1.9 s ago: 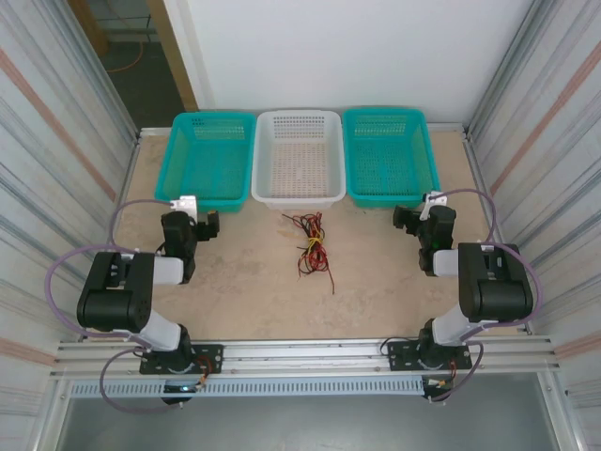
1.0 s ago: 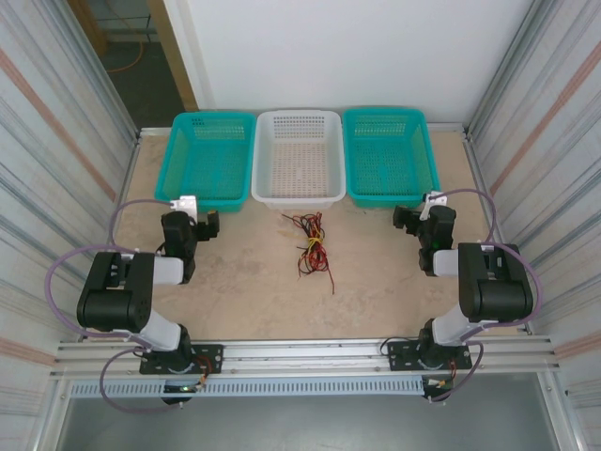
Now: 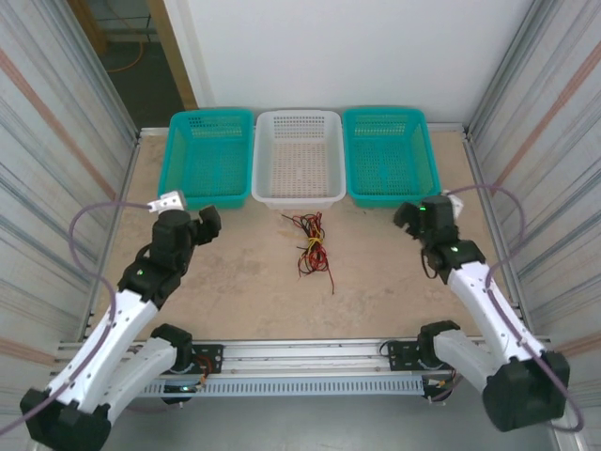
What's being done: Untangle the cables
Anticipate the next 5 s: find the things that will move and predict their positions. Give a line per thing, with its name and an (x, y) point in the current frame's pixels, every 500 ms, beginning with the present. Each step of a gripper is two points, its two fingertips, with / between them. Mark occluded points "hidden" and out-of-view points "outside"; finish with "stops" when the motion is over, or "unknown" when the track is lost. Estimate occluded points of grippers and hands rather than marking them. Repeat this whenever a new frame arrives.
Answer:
red, black and yellow cable bundle: (313, 245) (313, 245) (312, 246) (308, 245) (292, 238) (283, 244) (282, 242) (278, 238) (273, 230) (267, 223) (268, 222)
yellow cable: (314, 242) hidden hidden hidden (288, 236) (267, 241) (268, 240) (267, 237) (263, 229) (259, 221) (260, 220)
black cable: (310, 241) (310, 241) (309, 242) (305, 242) (290, 238) (280, 246) (279, 244) (276, 240) (272, 232) (268, 225) (270, 224)
robot's left gripper: (180, 219)/(210, 210) (202, 237)/(227, 229) (212, 239)/(233, 231) (214, 230)/(243, 223) (232, 202)/(254, 203) (256, 207)/(266, 215) (264, 225)/(269, 229) (269, 226)/(270, 227) (249, 210)/(251, 209) (250, 209)/(252, 208) (255, 212)/(256, 211)
robot's right gripper: (406, 212)/(436, 228) (312, 238)/(345, 236) (308, 242)/(329, 243) (309, 245)/(316, 244) (285, 229)/(291, 225) (272, 242)/(276, 237) (272, 240)/(277, 234) (271, 241)/(277, 235) (271, 219)/(300, 197) (271, 194)/(284, 187) (271, 201)/(282, 197)

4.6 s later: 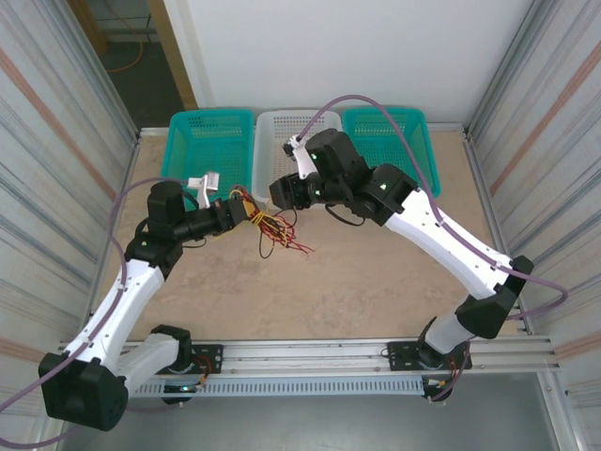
red, black and yellow cable bundle: (266, 222) (269, 222) (271, 222) (289, 208) (263, 166) (240, 146) (230, 153) (245, 187) (262, 209) (272, 207) (259, 181)
yellow cable: (258, 220) (261, 220) (263, 220) (275, 206) (254, 169) (238, 154) (230, 161) (242, 183) (262, 190) (269, 191) (254, 179)
black cable: (268, 224) (270, 224) (273, 224) (288, 210) (267, 168) (248, 146) (237, 154) (249, 190) (266, 212) (276, 210) (263, 183)
robot's left gripper: (251, 210)/(253, 209) (256, 213)/(257, 212) (258, 210)/(259, 209) (272, 195)/(272, 196) (241, 155)/(241, 156) (218, 141)/(219, 141) (203, 147)/(204, 146) (228, 183)/(230, 183) (244, 202)/(245, 203) (254, 198)/(254, 198) (236, 175)/(236, 176)
robot's right gripper: (273, 192)/(287, 186) (271, 202)/(280, 198) (280, 193)/(281, 193) (285, 179)/(286, 179) (285, 177)/(286, 177) (257, 191)/(257, 191) (261, 192)/(261, 192) (274, 168)/(274, 168) (293, 137)/(294, 137) (300, 141)/(300, 141) (287, 189)/(287, 189)

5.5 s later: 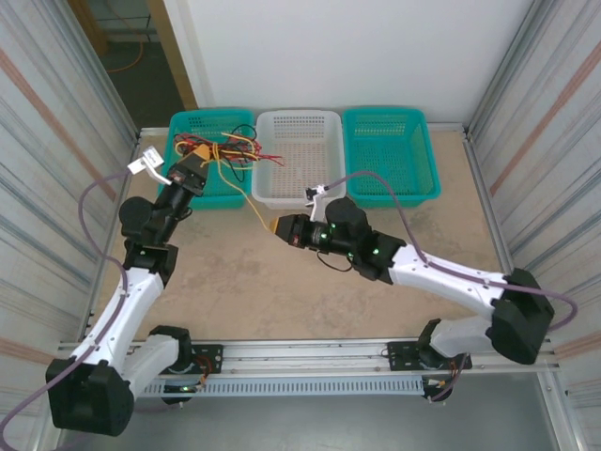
red, black and yellow cable bundle: (224, 151) (224, 163) (261, 193) (265, 181) (268, 169) (269, 160) (248, 164) (228, 168) (224, 200) (285, 258) (288, 256)
yellow cable: (232, 172) (232, 171) (262, 185) (265, 177) (269, 170) (274, 164) (297, 165) (329, 168) (392, 128) (346, 145) (344, 153)
black cable: (231, 150) (232, 163) (266, 195) (270, 183) (274, 171) (274, 162) (254, 165) (236, 170) (230, 202) (290, 260) (297, 252)
robot's left gripper: (203, 148)/(204, 148) (207, 160)/(209, 160) (245, 184)/(247, 184) (268, 202)/(269, 203) (272, 187)/(272, 188) (241, 145)/(243, 146) (201, 137)/(204, 138) (202, 165)/(205, 165) (207, 200)/(209, 200) (269, 248)/(271, 248) (270, 250)/(294, 247)
robot's right gripper: (272, 225)/(272, 225) (274, 203)/(275, 202) (298, 148)/(299, 148) (336, 107)/(336, 108) (319, 149)/(319, 149) (281, 207)/(281, 207) (345, 193)/(345, 193) (439, 157)/(440, 158) (500, 127)/(500, 127) (456, 125)/(456, 125) (436, 129)/(436, 130)

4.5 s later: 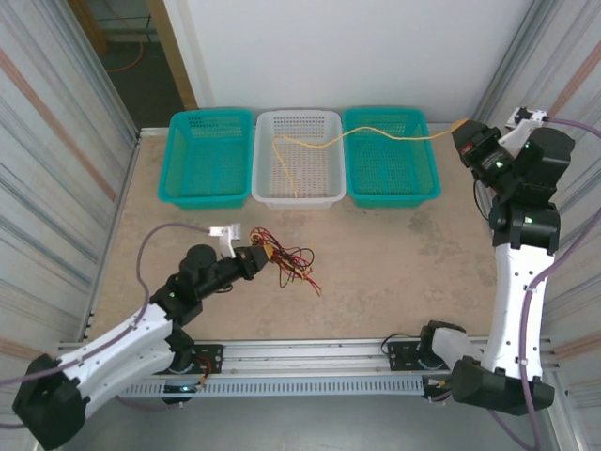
yellow cable: (346, 145) (344, 153) (343, 161) (319, 175) (290, 192) (260, 208) (230, 169) (209, 143) (209, 148) (210, 152) (210, 155)
black cable: (290, 260) (297, 252) (304, 243) stops
robot's left gripper: (268, 248)/(270, 248) (270, 250)/(294, 247) (230, 229)/(263, 230) (244, 188)/(267, 202) (265, 188)/(277, 201) (272, 195)/(273, 196) (214, 141)/(215, 141) (203, 115)/(204, 116) (195, 117)/(222, 126) (185, 127)/(212, 128) (228, 250)/(242, 248)
robot's right gripper: (457, 124)/(457, 125) (436, 129)/(436, 130) (416, 132)/(417, 132) (356, 133)/(356, 133) (327, 140)/(328, 140) (324, 139)/(330, 141) (357, 158)/(371, 164) (339, 182)/(353, 187) (336, 184)/(350, 189) (320, 193)/(343, 197) (309, 242)/(325, 242)

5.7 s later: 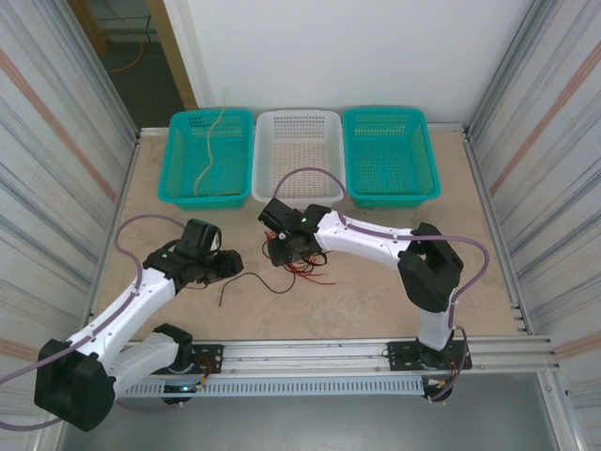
red, black and yellow cable bundle: (292, 253) (300, 265) (305, 271) (305, 271) (305, 271) (305, 270) (304, 268) stops
black cable: (305, 243) (319, 259) (328, 266) (329, 264) (329, 264) (329, 262) (325, 251) (311, 233) (295, 216) (287, 190) (306, 183)
robot's left gripper: (225, 270)/(239, 265) (249, 264)/(264, 260) (272, 255)/(287, 252) (274, 252)/(287, 251) (271, 246)/(284, 246) (270, 245)/(284, 245) (271, 242)/(285, 243) (284, 217)/(296, 221) (292, 209)/(293, 209) (264, 168)/(265, 168) (244, 161)/(245, 161)
robot's right gripper: (279, 257)/(294, 251) (298, 282)/(302, 280) (325, 231)/(339, 231) (327, 245)/(343, 243) (330, 241)/(342, 237) (333, 239)/(342, 237) (334, 233)/(334, 233) (314, 207)/(314, 207) (305, 207)/(308, 205) (302, 209)/(322, 201) (314, 203)/(315, 203)

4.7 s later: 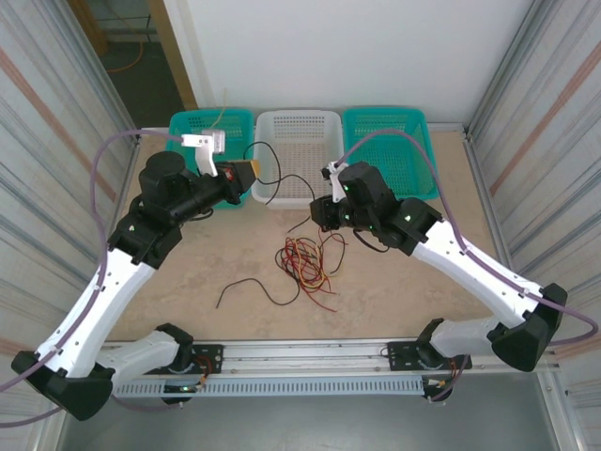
red, black and yellow cable bundle: (304, 265) (304, 265) (304, 265) (304, 265) (304, 265) (303, 266) (300, 269) (295, 274) stops
black cable: (282, 182) (322, 184) (373, 153) (384, 166) stops
robot's left gripper: (257, 164)/(258, 164) (232, 173)/(247, 172) (236, 209)/(251, 206) (233, 221)/(248, 218) (234, 226)/(249, 223) (244, 233)/(258, 230) (246, 233)/(262, 231) (255, 237)/(269, 235) (275, 244)/(288, 242) (278, 257)/(289, 251) (291, 248)/(291, 248)
robot's right gripper: (312, 207)/(316, 206) (326, 194)/(327, 194) (390, 142)/(391, 142) (406, 131)/(414, 135) (367, 162)/(379, 166) (323, 246)/(334, 245) (316, 254)/(319, 254) (301, 241)/(301, 240) (294, 228)/(294, 228) (296, 224)/(296, 224) (296, 223)/(296, 223)

